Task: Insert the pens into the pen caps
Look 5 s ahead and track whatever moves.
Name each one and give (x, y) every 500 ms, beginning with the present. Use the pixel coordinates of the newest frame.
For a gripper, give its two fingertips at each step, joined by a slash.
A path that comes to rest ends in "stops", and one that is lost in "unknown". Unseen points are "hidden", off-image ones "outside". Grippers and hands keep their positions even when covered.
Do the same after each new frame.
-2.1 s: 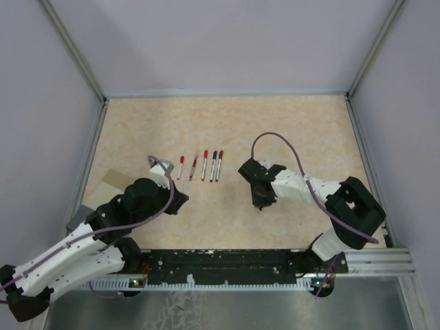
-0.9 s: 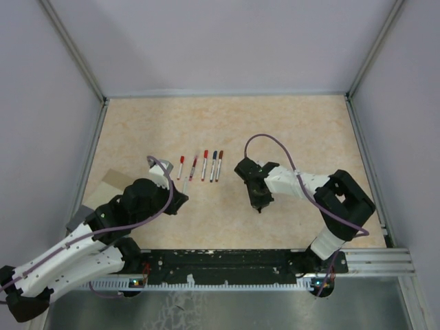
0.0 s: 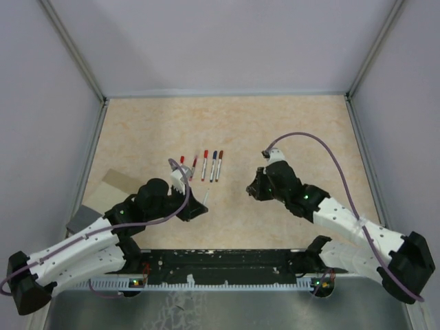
white pen: (206, 199) (218, 195) stops
black pen cap: (249, 192) (228, 188) (222, 180) (223, 178) (224, 180) (223, 179) (223, 179) (223, 180) (222, 180) stops
robot's left gripper: (207, 209)/(207, 209) (221, 205)/(221, 205) stops
robot's right gripper: (249, 188)/(250, 188) (229, 184)/(230, 184) (224, 175)/(224, 175) (225, 173)/(226, 173) (226, 176)/(226, 176) (226, 174)/(226, 174) (226, 174)/(226, 174) (225, 175)/(226, 175) (225, 175)/(225, 176) stops

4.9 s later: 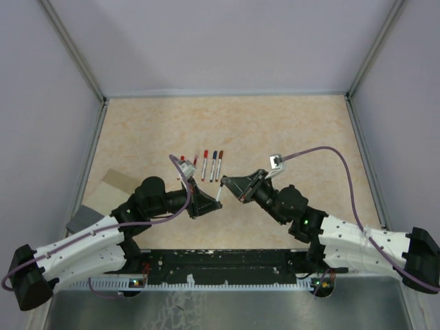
white pen: (218, 195) (219, 196) (218, 200) (217, 203) (218, 197) (217, 191) (217, 190) (217, 191) (216, 192) (216, 197) (215, 206)
black pen cap: (222, 183) (221, 185) (221, 188) (220, 191) (221, 185) (219, 179) (219, 177) (218, 179) (218, 181) (217, 185) (218, 195)
robot's left gripper: (222, 205)/(222, 205) (222, 205)/(222, 205) (221, 207)/(221, 207) (219, 211)/(219, 211) (219, 209)/(219, 209) (219, 201)/(219, 201) (219, 200)/(219, 200) (220, 201)/(220, 201) (220, 202)/(220, 202) (218, 204)/(218, 204) (216, 216)/(216, 216)
robot's right gripper: (224, 178)/(224, 178) (223, 180)/(223, 180) (222, 184)/(222, 184) (220, 188)/(221, 188) (219, 190)/(221, 190) (222, 199)/(226, 198) (227, 172)/(237, 170) (213, 173)/(223, 171) (217, 174)/(218, 174) (216, 180)/(217, 180) (215, 196)/(216, 196)

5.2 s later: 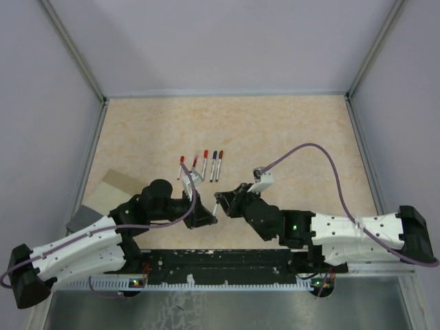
white pen: (215, 210) (218, 188) (206, 166) hidden hidden hidden hidden hidden (169, 168) stops
black pen cap: (218, 199) (220, 176) (207, 155) hidden hidden hidden hidden hidden (170, 157) stops
robot's left gripper: (217, 217)/(217, 217) (223, 191)/(223, 191) (213, 177)/(213, 177) (178, 163)/(178, 163) (168, 174)/(168, 174) (170, 171)/(170, 171) (169, 173)/(169, 173) (168, 173)/(170, 173) (163, 166)/(168, 166) (158, 158)/(167, 160) (145, 168)/(163, 172)
robot's right gripper: (218, 195)/(219, 195) (221, 186)/(226, 185) (223, 189)/(236, 187) (239, 198)/(255, 199) (239, 209)/(254, 206) (240, 211)/(255, 208) (241, 212)/(256, 209) (243, 215)/(259, 212) (244, 212)/(262, 210) (249, 203)/(268, 199) (266, 189)/(286, 184)

